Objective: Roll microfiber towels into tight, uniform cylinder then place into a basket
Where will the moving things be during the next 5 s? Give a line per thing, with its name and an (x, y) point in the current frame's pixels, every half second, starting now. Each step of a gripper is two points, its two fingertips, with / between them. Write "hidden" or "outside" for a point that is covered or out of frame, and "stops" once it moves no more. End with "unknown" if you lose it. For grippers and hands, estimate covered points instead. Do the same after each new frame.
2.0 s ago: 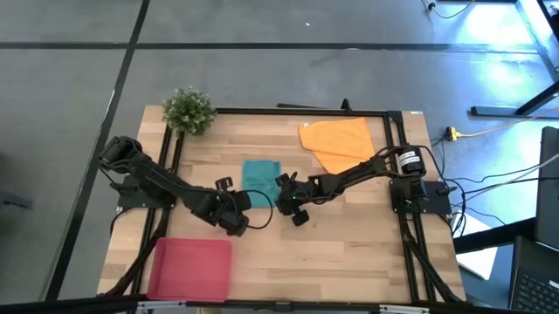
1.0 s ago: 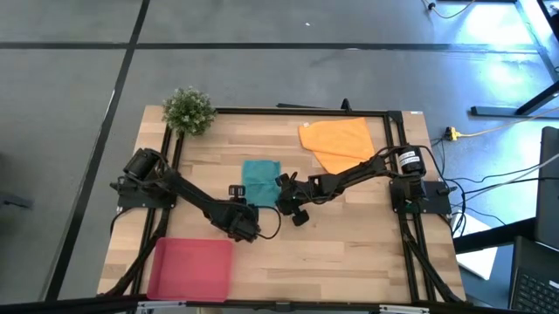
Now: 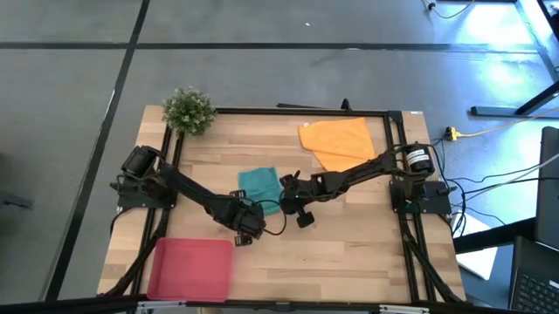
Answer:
robot's left gripper: (247, 219)/(247, 219) (251, 227)/(251, 227) (252, 228)/(252, 228) (256, 227)/(256, 227) (256, 226)/(256, 226) (257, 220)/(257, 220) (255, 209)/(255, 209) (251, 194)/(251, 194) (247, 195)/(247, 195) stops
robot's right gripper: (282, 207)/(282, 206) (285, 210)/(284, 209) (282, 207)/(282, 206) (278, 192)/(278, 192) (276, 190)/(276, 189) (276, 186)/(276, 186) (277, 185)/(277, 185) (278, 186)/(278, 185) (278, 186)/(278, 185) (278, 191)/(278, 186) (278, 183)/(279, 176)

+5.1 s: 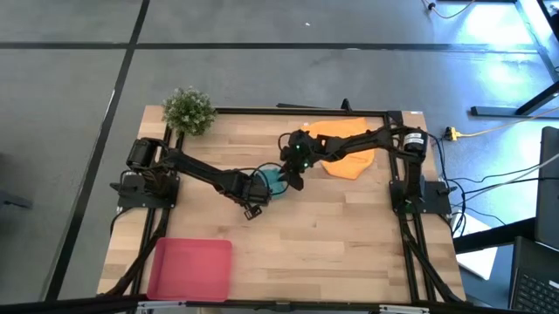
robot's right gripper: (278, 181)/(279, 174) (288, 165)/(289, 157) (298, 202)/(293, 194) (293, 209)/(288, 198) (282, 204)/(277, 194) (280, 194)/(276, 185) (279, 191)/(278, 190) (279, 192)/(279, 191) (279, 192)/(279, 191) (280, 192)/(280, 192) (279, 199)/(278, 198)

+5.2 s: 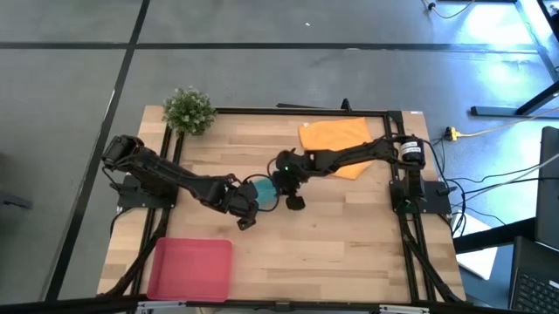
teal microfiber towel: (262, 190) (263, 188) (265, 186) (265, 183) (266, 181) stops
robot's left gripper: (247, 200)/(249, 203) (247, 202)/(248, 206) (247, 202)/(248, 206) (253, 188)/(255, 191) (251, 178)/(253, 181) (247, 178)/(249, 181) stops
robot's right gripper: (275, 195)/(275, 195) (277, 188)/(277, 188) (279, 184)/(279, 183) (277, 181)/(277, 180) (278, 181)/(278, 180) (277, 182)/(277, 180) (276, 180)/(277, 175) (279, 167)/(281, 162) (286, 161)/(288, 154) (290, 151)/(291, 143) (304, 150)/(305, 140)

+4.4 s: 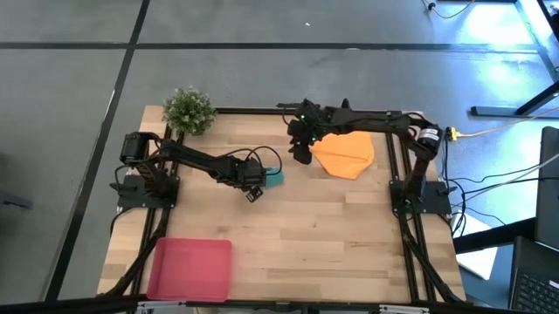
robot's left gripper: (247, 180)/(249, 183) (247, 180)/(249, 183) (247, 181)/(249, 183) (247, 182)/(249, 184) (247, 182)/(249, 184) (247, 182)/(249, 184) (249, 184)/(252, 186) (246, 175)/(253, 185) (257, 172)/(265, 192) (262, 174)/(268, 194) (262, 176)/(268, 196)
robot's right gripper: (290, 152)/(291, 144) (304, 145)/(305, 135) (306, 168)/(305, 157) stops

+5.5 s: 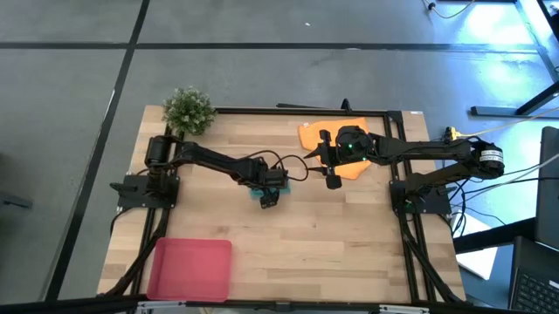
teal microfiber towel: (269, 188) (269, 189) (267, 190) (259, 193) (245, 202) (231, 224) (215, 248) (205, 266) (203, 275) (202, 279) (201, 281)
robot's left gripper: (264, 176)/(270, 195) (265, 186)/(268, 195) (266, 191)/(266, 192) (259, 193)/(259, 193) (245, 201)/(245, 201) (232, 226)/(232, 226) (211, 252)/(211, 252) (203, 271)/(203, 271) (201, 281)/(201, 282) stops
robot's right gripper: (306, 169)/(304, 159) (306, 169)/(304, 159) (306, 169)/(304, 159) (306, 169)/(304, 159) (306, 169)/(304, 159) (306, 169)/(304, 159) (306, 169)/(304, 159) (306, 169)/(304, 159) (306, 173)/(303, 163) (312, 189)/(306, 180) (312, 189)/(306, 180)

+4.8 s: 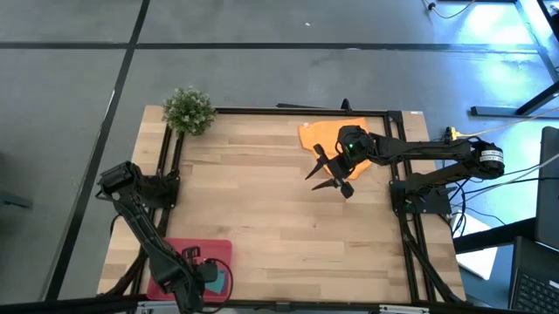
robot's left gripper: (200, 283)/(200, 283) (201, 285)/(201, 285) (201, 287)/(201, 287) (201, 290)/(202, 290) (202, 287)/(202, 293) (200, 284)/(200, 297) (194, 275)/(195, 294) (213, 243)/(216, 261) (230, 197)/(234, 213) (247, 182)/(253, 196) (254, 172)/(260, 186)
robot's right gripper: (312, 189)/(306, 180) (312, 189)/(306, 180) (312, 189)/(306, 180) (312, 189)/(306, 180) (312, 189)/(306, 180) (312, 189)/(306, 180) (312, 189)/(306, 180) (312, 189)/(306, 180) (310, 186)/(305, 176) (310, 186)/(305, 176) (309, 154)/(311, 144)

